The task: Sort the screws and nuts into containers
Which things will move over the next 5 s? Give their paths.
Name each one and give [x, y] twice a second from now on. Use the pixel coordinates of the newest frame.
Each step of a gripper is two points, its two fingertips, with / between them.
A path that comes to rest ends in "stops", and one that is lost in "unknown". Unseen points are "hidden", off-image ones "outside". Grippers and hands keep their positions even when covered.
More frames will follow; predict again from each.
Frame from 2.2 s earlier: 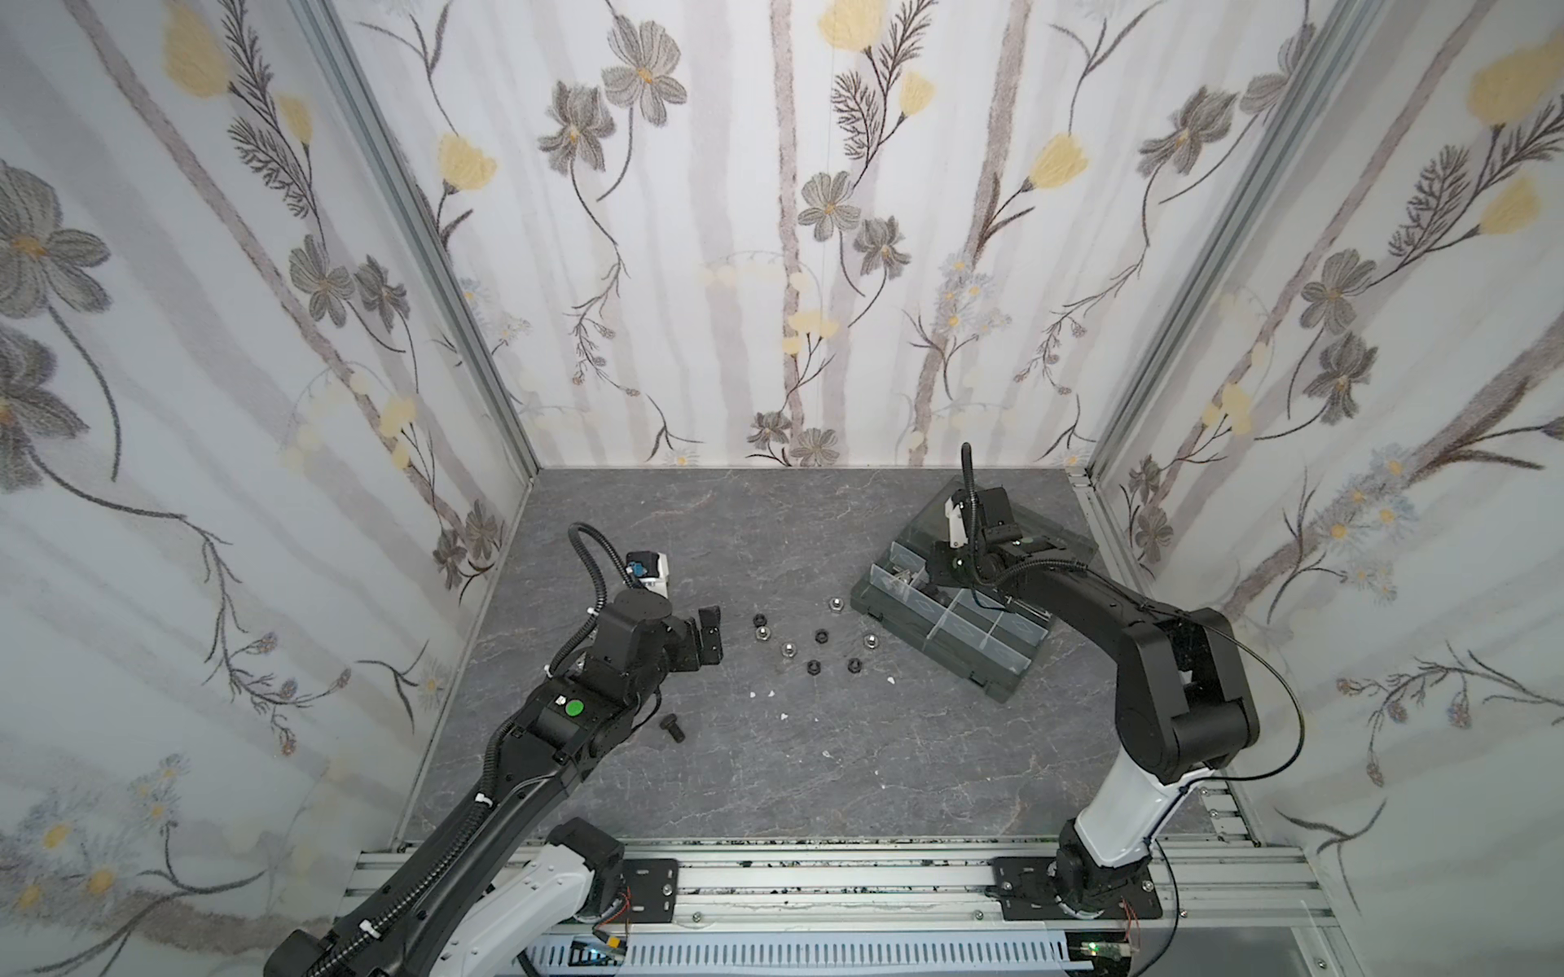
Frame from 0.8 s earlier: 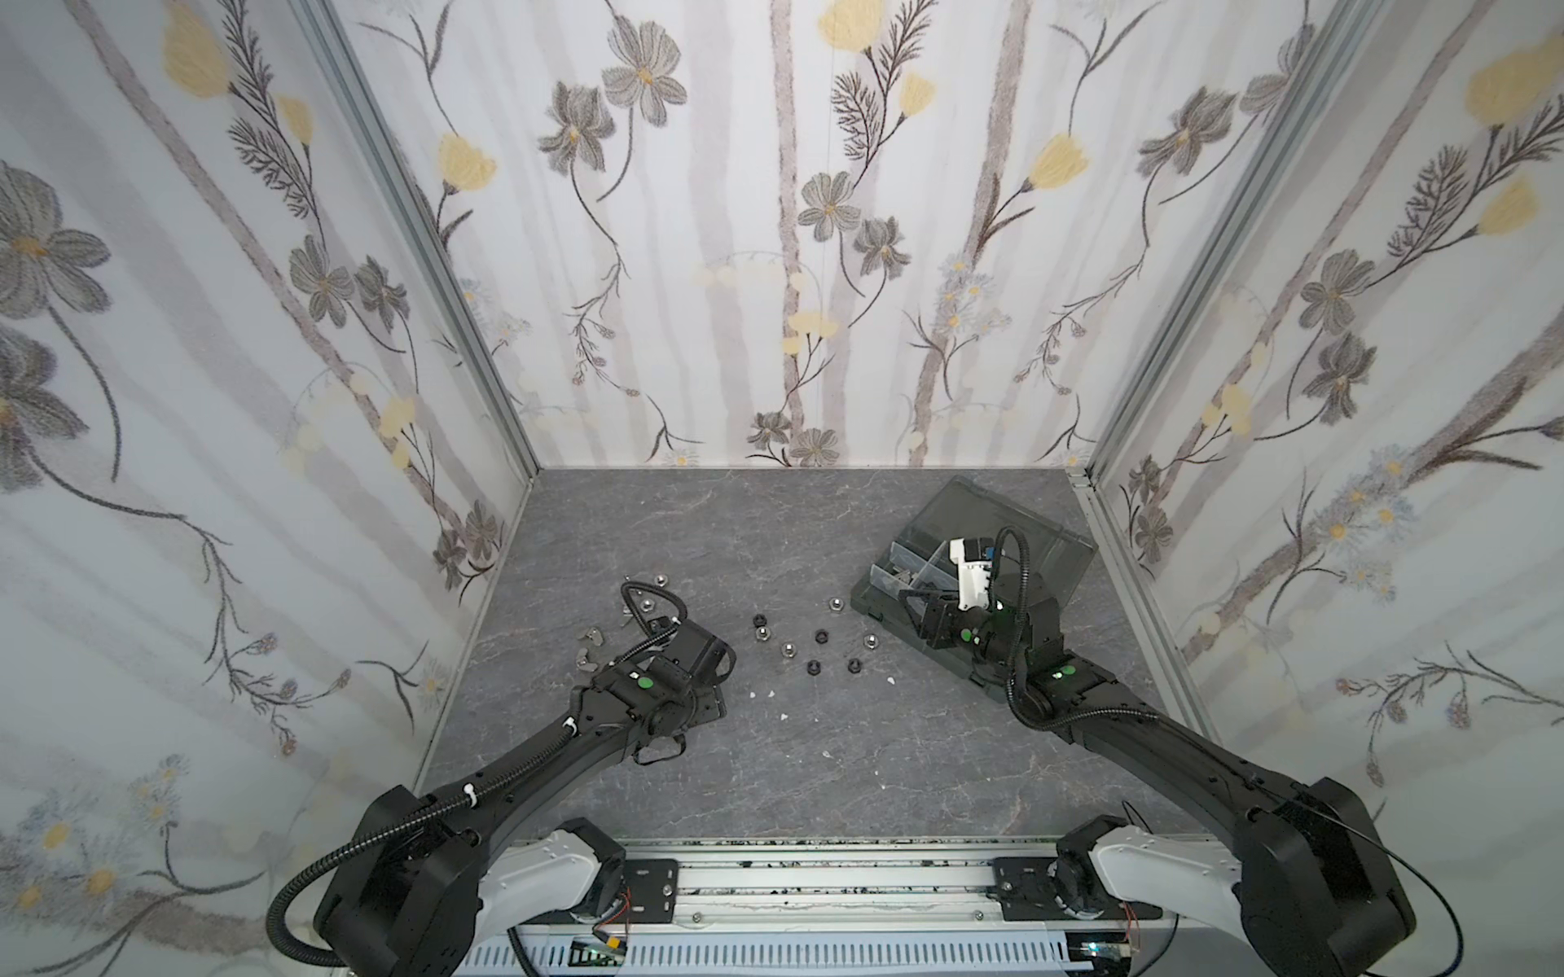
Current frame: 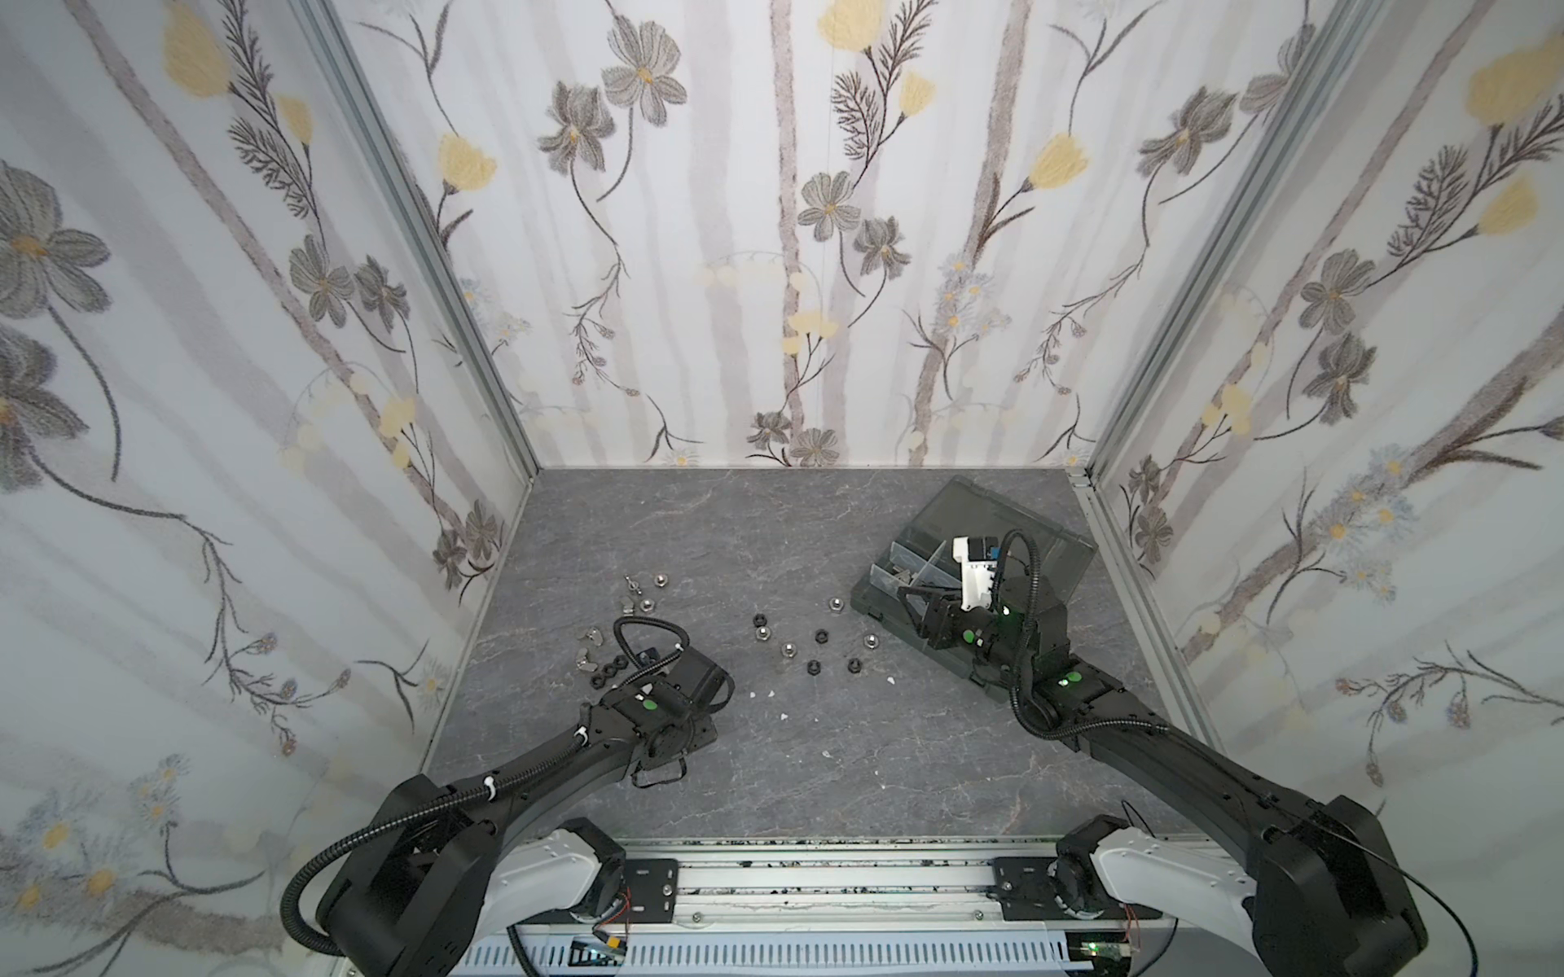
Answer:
robot's left gripper: [670, 739]/[700, 727] [672, 732]/[694, 723] [684, 719]/[691, 716] [707, 683]/[711, 682] [777, 641]/[781, 641] [863, 598]/[866, 598] [926, 576]/[929, 576] [945, 573]/[948, 573] [932, 573]/[954, 574] [871, 529]/[908, 528] [779, 519]/[834, 517]
robot's right gripper: [899, 591]/[918, 590] [899, 591]/[918, 589] [900, 590]/[920, 589] [900, 594]/[920, 592] [904, 592]/[924, 591] [930, 588]/[948, 590] [973, 586]/[988, 593] [977, 584]/[992, 591] [976, 584]/[992, 592] [940, 593]/[958, 597] [813, 625]/[836, 620]

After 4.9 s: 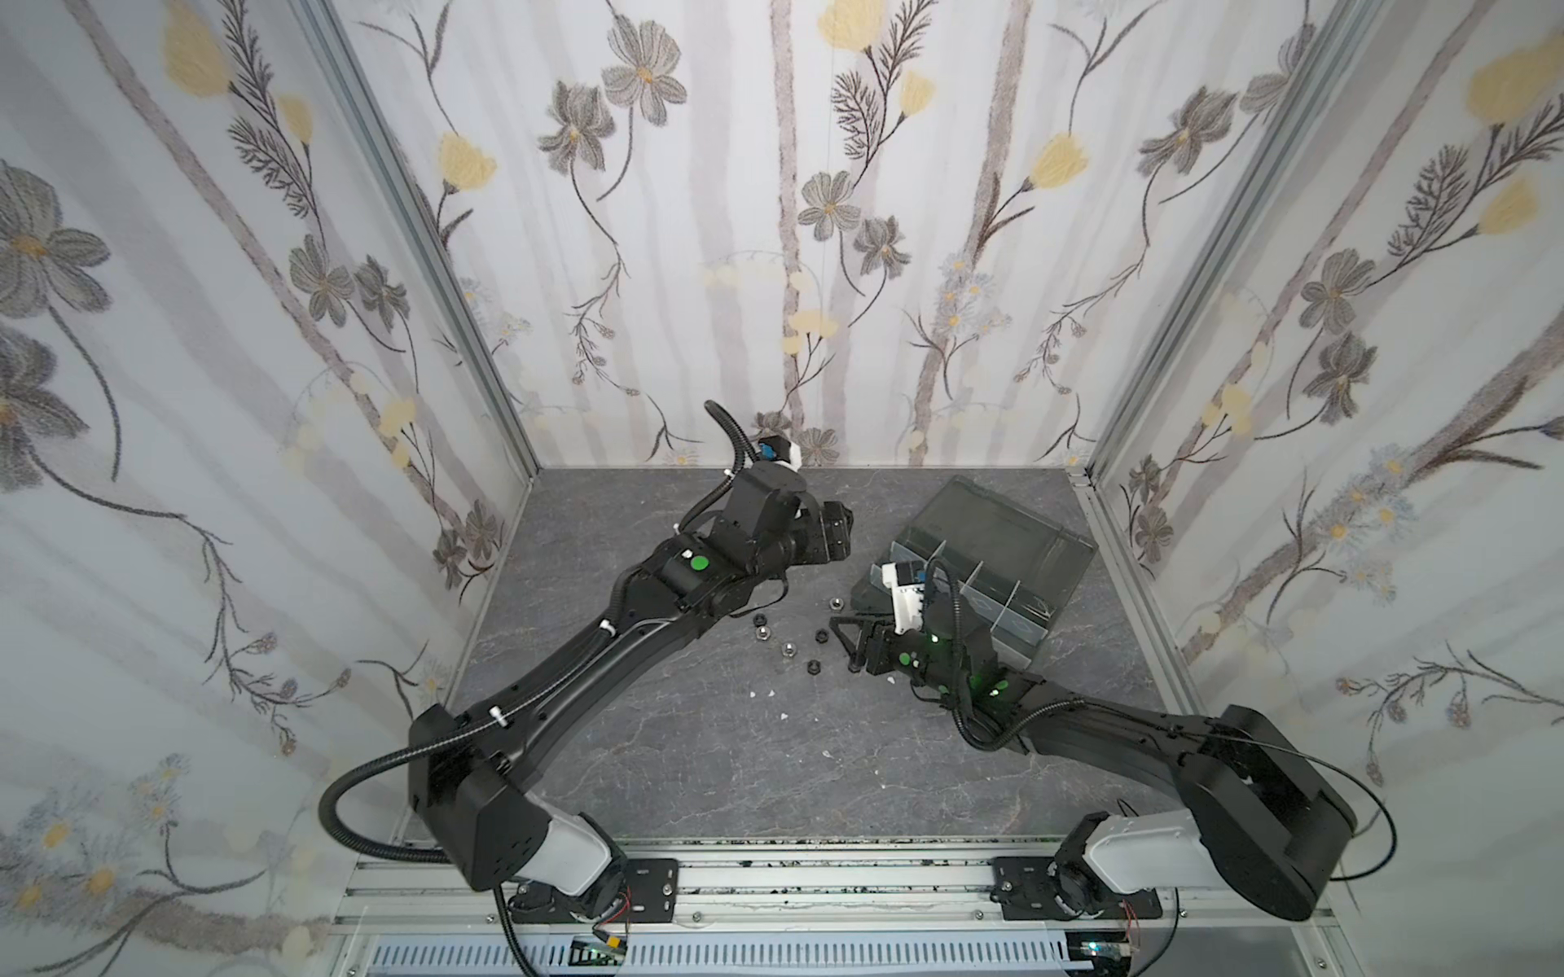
robot's left gripper: [801, 520]/[853, 519] [698, 520]/[760, 512] [655, 527]/[720, 514] [577, 547]/[634, 513] [578, 585]/[648, 555] [597, 608]/[667, 598] [615, 626]/[682, 620] stops
robot's right gripper: [836, 622]/[858, 618] [704, 639]/[726, 628] [623, 657]/[646, 639] [590, 707]/[612, 681] [618, 667]/[641, 647] [671, 649]/[696, 635] [739, 623]/[766, 614] [754, 611]/[777, 603] [752, 617]/[772, 609] [756, 614]/[765, 611] [766, 593]/[775, 590]

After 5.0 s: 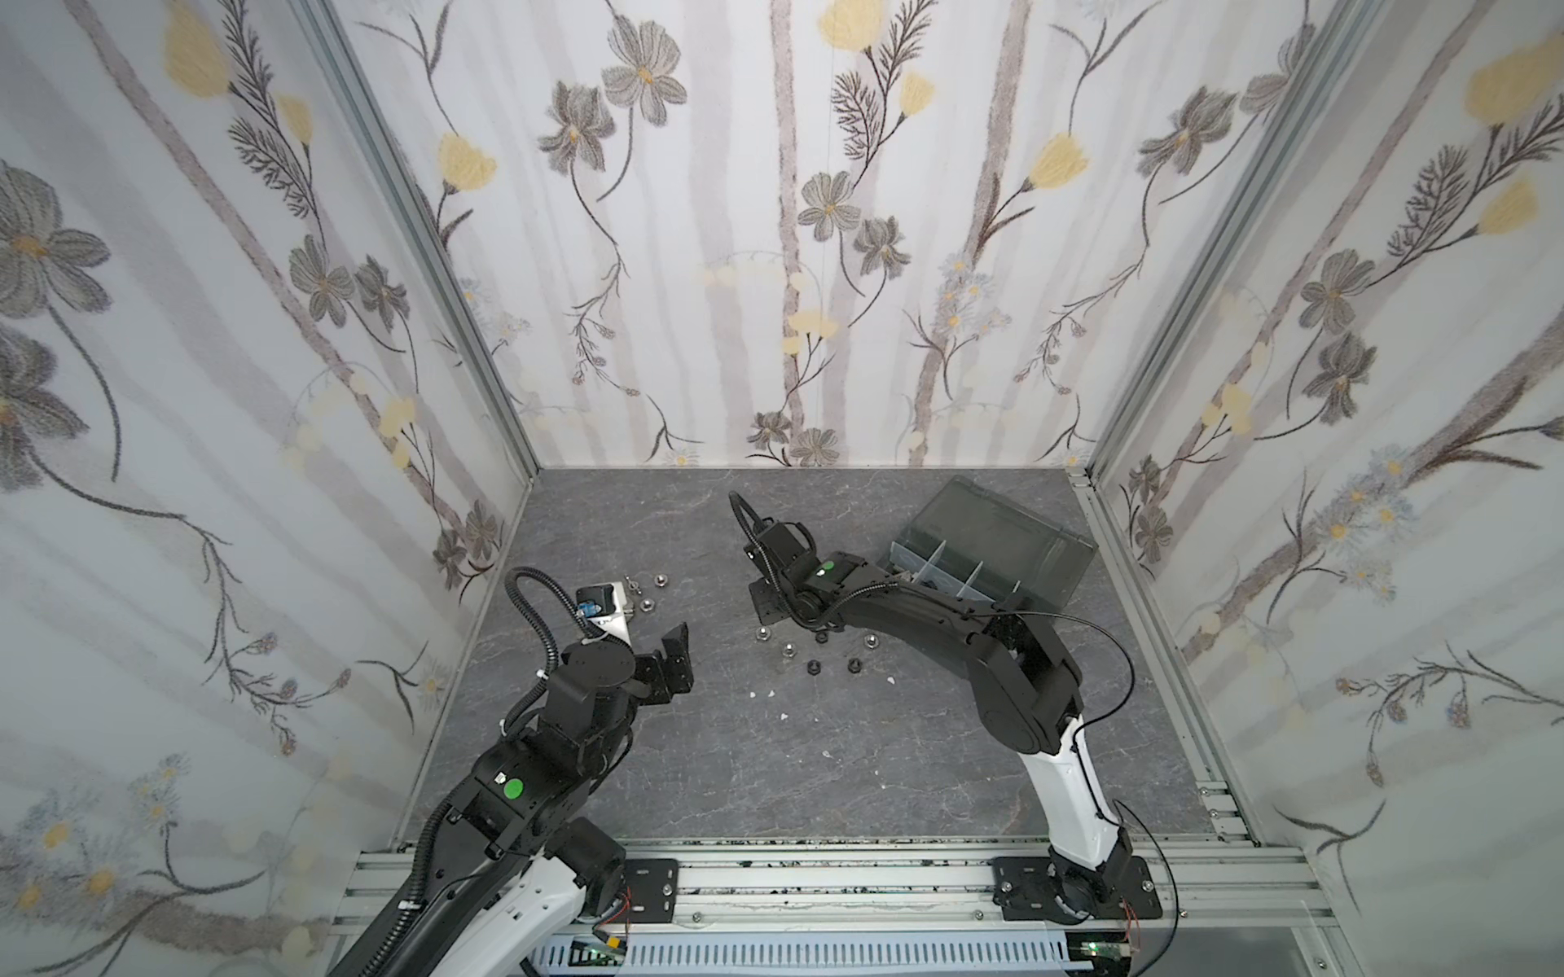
robot's left gripper: [619, 632]/[685, 629] [619, 633]/[688, 630] [622, 631]/[690, 628] [630, 632]/[697, 630] [654, 628]/[717, 634] [716, 632]/[766, 645] [768, 647]/[801, 658] [809, 662]/[834, 672] [813, 667]/[833, 673] [802, 664]/[824, 669] [809, 660]/[825, 663]
robot's right gripper: [766, 593]/[775, 590] [828, 584]/[837, 581] [877, 597]/[886, 596] [892, 592]/[902, 592] [891, 588]/[912, 588] [915, 585]/[938, 585] [936, 593]/[957, 594] [961, 596]/[983, 600] stops

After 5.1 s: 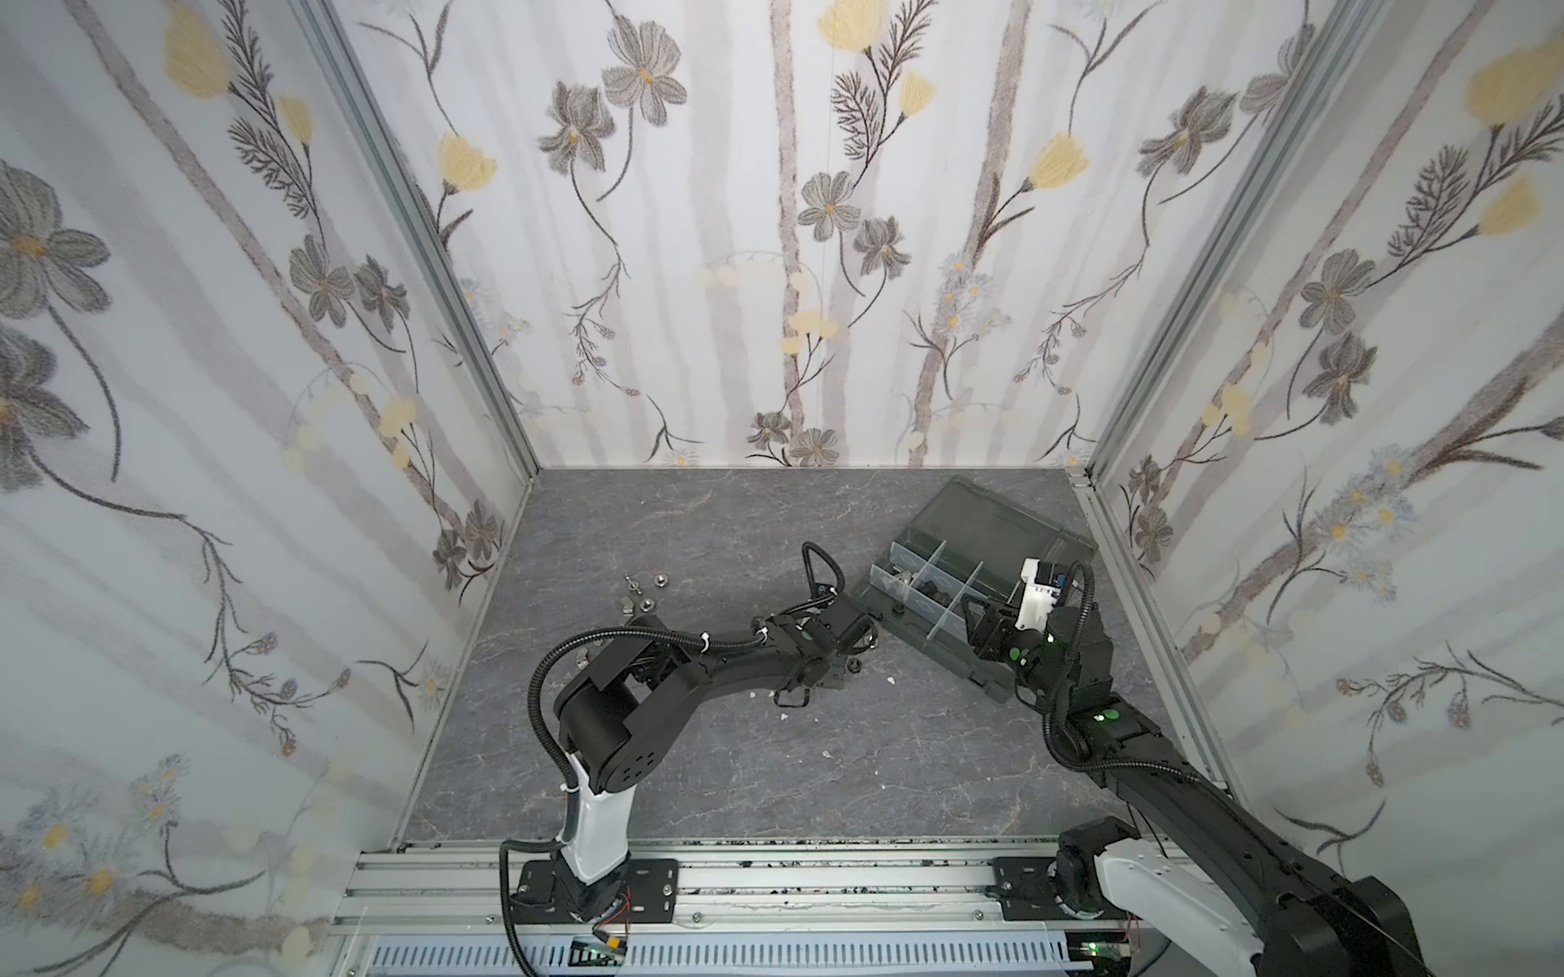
robot's left gripper: [810, 660]/[824, 663] [821, 649]/[831, 651] [854, 606]/[864, 609] [876, 585]/[886, 587] [873, 580]/[894, 585] [842, 562]/[869, 565] [770, 583]/[804, 586] [738, 610]/[776, 612] [727, 620]/[767, 621] stops
robot's right gripper: [964, 596]/[985, 601] [965, 596]/[986, 600] [964, 597]/[985, 602] [962, 601]/[983, 605] [959, 598]/[979, 602] [911, 609]/[932, 609] [867, 648]/[890, 644] [852, 657]/[879, 652] [844, 668]/[872, 661] [842, 667]/[863, 662] [843, 665]/[859, 661]

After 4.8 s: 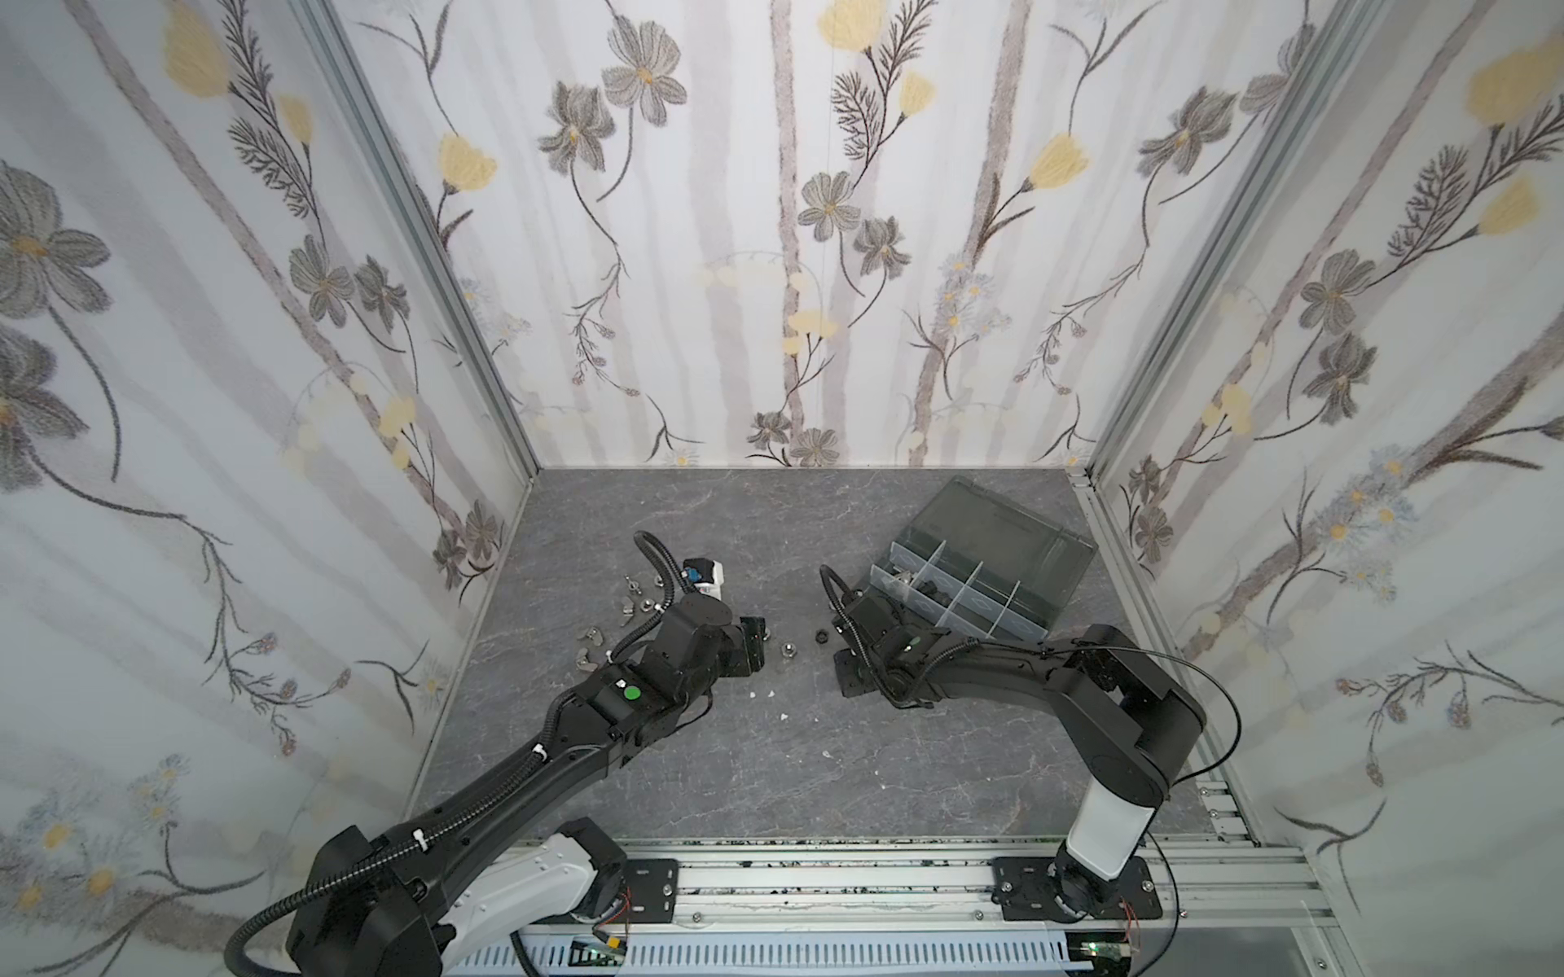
robot's left gripper: [719, 623]/[762, 623] [718, 622]/[760, 622] [716, 627]/[761, 627] [701, 646]/[761, 646] [706, 658]/[764, 658] [708, 664]/[766, 664] [711, 660]/[768, 660] [712, 642]/[767, 645] [722, 636]/[769, 641] [753, 631]/[794, 638] [791, 625]/[823, 632]
robot's right gripper: [843, 668]/[861, 663] [848, 662]/[856, 660] [854, 641]/[863, 639] [883, 605]/[892, 604] [911, 592]/[920, 592] [909, 596]/[917, 597] [899, 598]/[920, 599] [914, 591]/[942, 591] [922, 611]/[962, 607] stops

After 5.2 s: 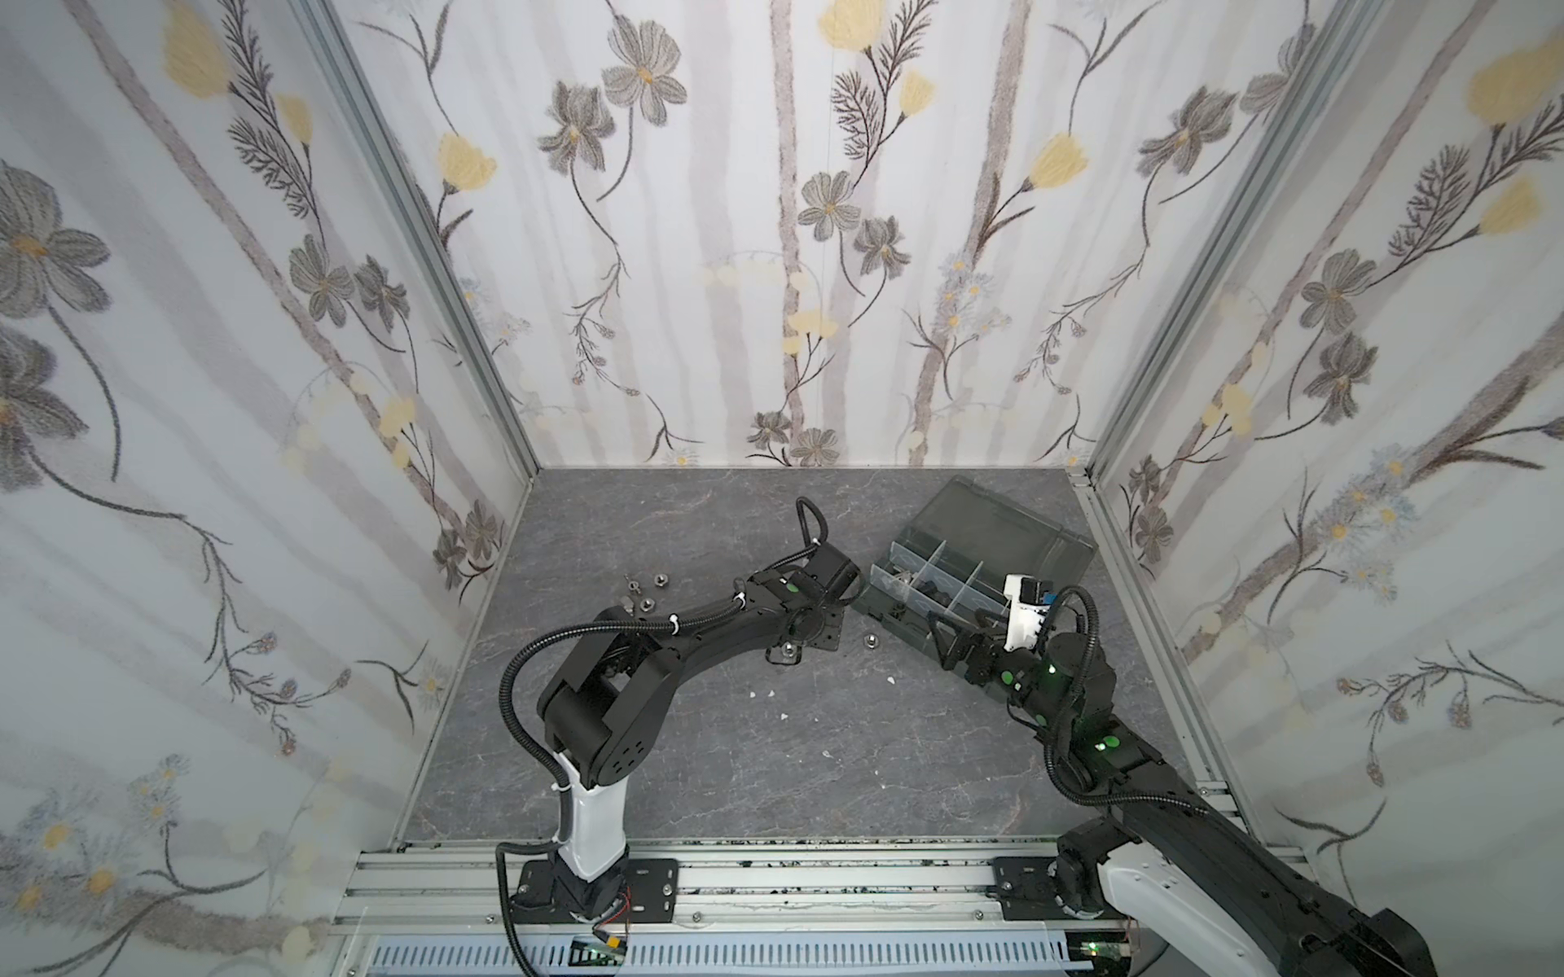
robot's left gripper: [800, 623]/[831, 630] [814, 627]/[837, 633] [815, 637]/[832, 642] [822, 635]/[829, 637] [843, 613]/[851, 615] [872, 589]/[879, 591] [876, 591]/[892, 596] [857, 571]/[893, 581] [761, 558]/[811, 565] [666, 558]/[727, 557] [620, 572]/[687, 571]
robot's right gripper: [930, 615]/[974, 612] [935, 611]/[978, 608] [938, 610]/[980, 607] [940, 609]/[982, 607] [940, 611]/[983, 609] [942, 611]/[983, 609] [942, 611]/[983, 609] [936, 606]/[971, 604] [843, 633]/[881, 621] [722, 657]/[761, 636] [651, 653]/[688, 633]

